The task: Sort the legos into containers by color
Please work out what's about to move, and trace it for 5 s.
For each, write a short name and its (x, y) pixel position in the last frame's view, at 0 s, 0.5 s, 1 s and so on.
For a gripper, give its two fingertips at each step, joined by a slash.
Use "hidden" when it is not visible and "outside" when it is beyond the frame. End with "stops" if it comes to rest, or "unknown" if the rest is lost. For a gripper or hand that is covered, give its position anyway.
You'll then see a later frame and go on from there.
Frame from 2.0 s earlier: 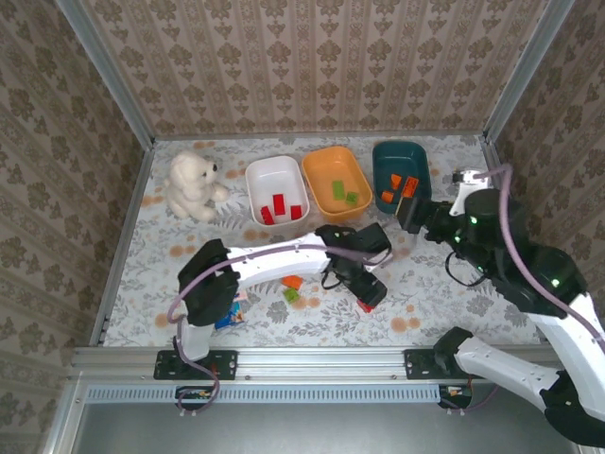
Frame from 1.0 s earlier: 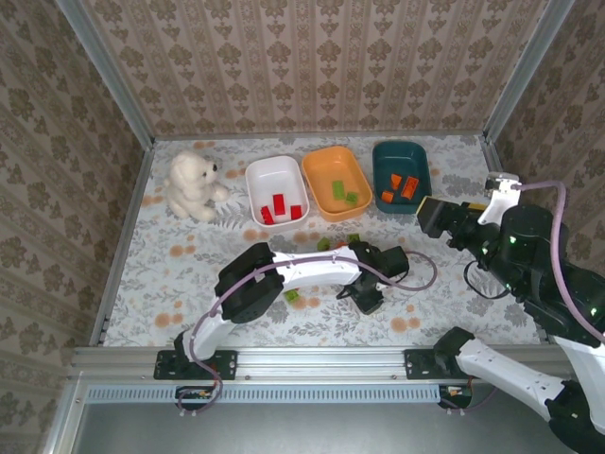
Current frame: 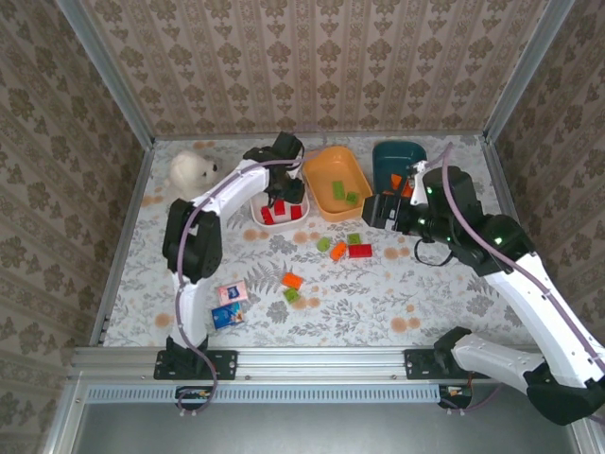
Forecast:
green lego brick: (291, 295) (291, 295) hidden hidden hidden hidden hidden hidden (320, 197) (320, 198) hidden
robot's left gripper: (285, 195)/(296, 198) (286, 194)/(299, 198) (278, 190)/(299, 195) (207, 214)/(235, 206) (190, 256)/(216, 243) (194, 261)/(219, 249) (230, 246)/(253, 237) (246, 219)/(269, 209) (246, 221)/(268, 211) (266, 223)/(290, 219) (345, 227)/(368, 238)
robot's right gripper: (367, 206)/(398, 211) (361, 207)/(390, 215) (333, 232)/(362, 230) (289, 306)/(314, 289) (283, 307)/(305, 293) (289, 298)/(299, 293) (317, 224)/(328, 222) (325, 188)/(334, 189) (317, 194)/(337, 197) (338, 165)/(361, 169) (392, 240)/(417, 246)

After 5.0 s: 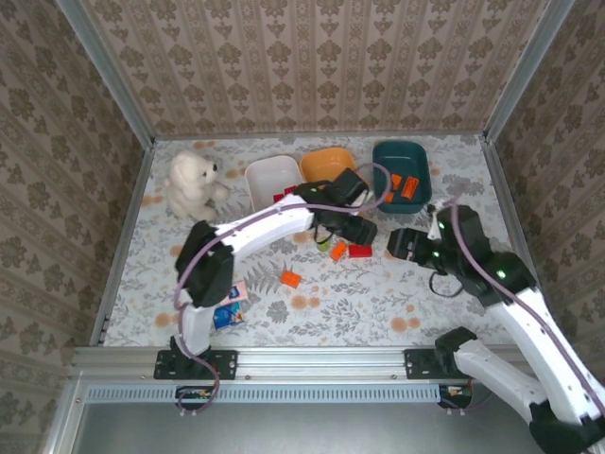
long red lego brick: (360, 251) (360, 252) (358, 254) (359, 258) hidden (272, 178) (272, 183) stops
robot's left gripper: (344, 227)/(367, 238) (367, 235)/(387, 250) (360, 245)/(378, 261) (359, 253)/(368, 263) (346, 223)/(353, 228) (278, 174)/(286, 174) (266, 178)/(274, 178) (263, 178)/(281, 177) (231, 191)/(253, 183) (202, 279)/(220, 265) (199, 284)/(218, 270)
robot's right gripper: (391, 240)/(416, 246) (422, 259)/(449, 268) (420, 259)/(447, 267) (416, 254)/(443, 263) (413, 252)/(441, 261) (389, 243)/(414, 251) (382, 244)/(407, 252) (375, 241)/(400, 247) (308, 275)/(332, 263) (283, 290)/(303, 270) (288, 285)/(297, 275)

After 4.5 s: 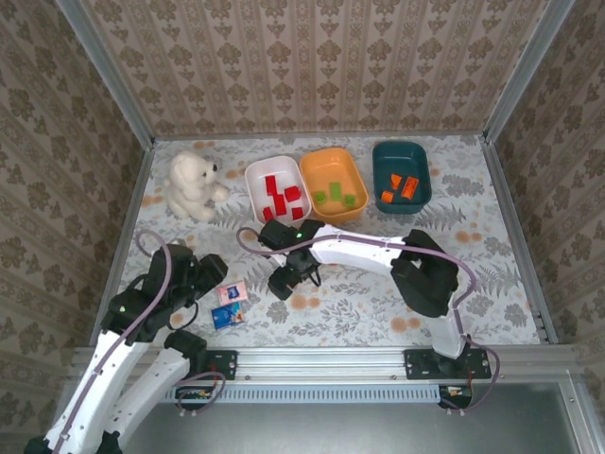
orange lego brick: hidden hidden hidden (392, 163) (392, 170) (387, 174) stops
robot's left gripper: (202, 279)/(221, 265) (199, 284)/(218, 270) (230, 266)/(251, 256) (279, 231)/(300, 225) (280, 228)/(300, 222) (280, 225)/(300, 218) (275, 225)/(296, 219) (275, 232)/(295, 227) (299, 243)/(320, 240) (308, 244)/(328, 234) (312, 248)/(329, 235)
robot's right gripper: (283, 290)/(303, 270) (288, 285)/(297, 275) (311, 230)/(319, 225) (387, 170)/(396, 172) (391, 162)/(399, 165) (381, 171)/(395, 178) (380, 142)/(398, 149) (358, 207)/(377, 210) (369, 248)/(389, 254) (366, 253)/(386, 258) (365, 255)/(385, 260)

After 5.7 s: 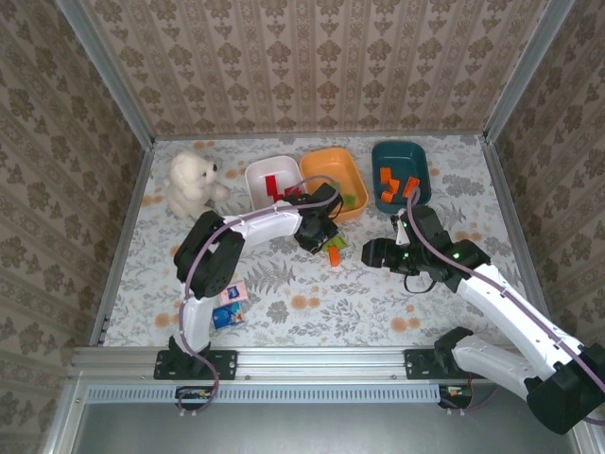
green lego brick: (326, 245) (326, 228) (326, 196) (326, 178) stops
orange lego brick: (334, 256) (334, 256) (334, 256) (334, 256) (334, 256) (334, 256) (332, 256) hidden (396, 154) (400, 162) (405, 168)
robot's left gripper: (318, 247)/(328, 238) (316, 243)/(325, 236) (317, 213)/(327, 206) (315, 173)/(324, 168) (317, 179)/(333, 171) (293, 168)/(313, 158) (257, 242)/(278, 232) (257, 249)/(278, 240) (267, 225)/(288, 215) (251, 219)/(272, 207) (256, 218)/(277, 205)
robot's right gripper: (364, 255)/(385, 260) (364, 256)/(385, 260) (364, 255)/(385, 260) (363, 252)/(384, 257) (368, 253)/(389, 259) (335, 262)/(361, 262) (327, 261)/(339, 260) (324, 243)/(331, 243) (392, 159)/(397, 161) (399, 161)/(405, 164) (391, 153)/(409, 161)

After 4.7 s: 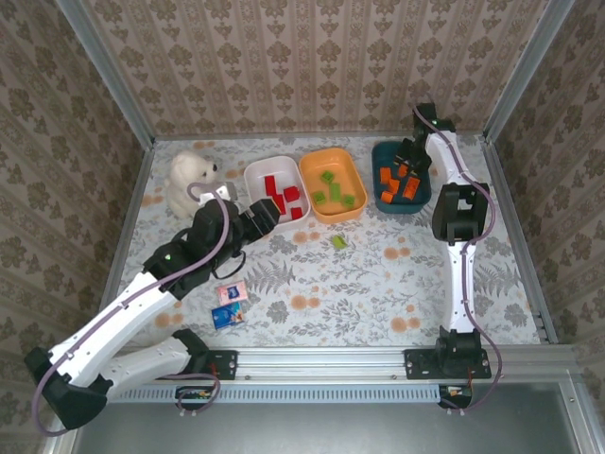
green lego brick: (338, 242) (338, 242) hidden (338, 242) hidden hidden (338, 167) stops
robot's left gripper: (251, 220)/(273, 207) (255, 222)/(276, 209) (246, 234)/(265, 221) (244, 239)/(262, 225) (245, 240)/(264, 227) (257, 236)/(277, 223) (263, 209)/(282, 195) (264, 207)/(283, 192) (258, 208)/(277, 193) (242, 215)/(261, 200) (182, 262)/(212, 240)
robot's right gripper: (398, 163)/(410, 170) (375, 155)/(397, 162) (333, 240)/(356, 235) (329, 243)/(345, 237) (334, 243)/(342, 239) (342, 205)/(349, 204) (339, 169)/(346, 170) (338, 171)/(344, 171) (332, 169)/(348, 170) (338, 137)/(358, 138) (409, 204)/(449, 211)

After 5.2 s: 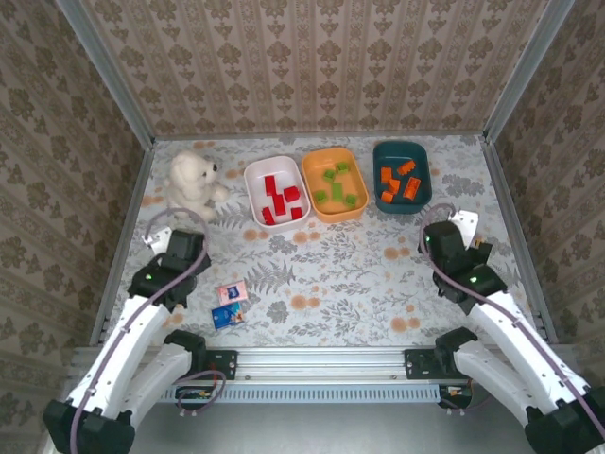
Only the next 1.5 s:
robot's left gripper: (155, 270)/(190, 251) (160, 246)/(193, 237) (165, 225)/(197, 217) (174, 216)/(207, 212)
robot's right gripper: (435, 232)/(474, 242) (420, 229)/(455, 232) (413, 211)/(446, 215) (412, 206)/(445, 210)

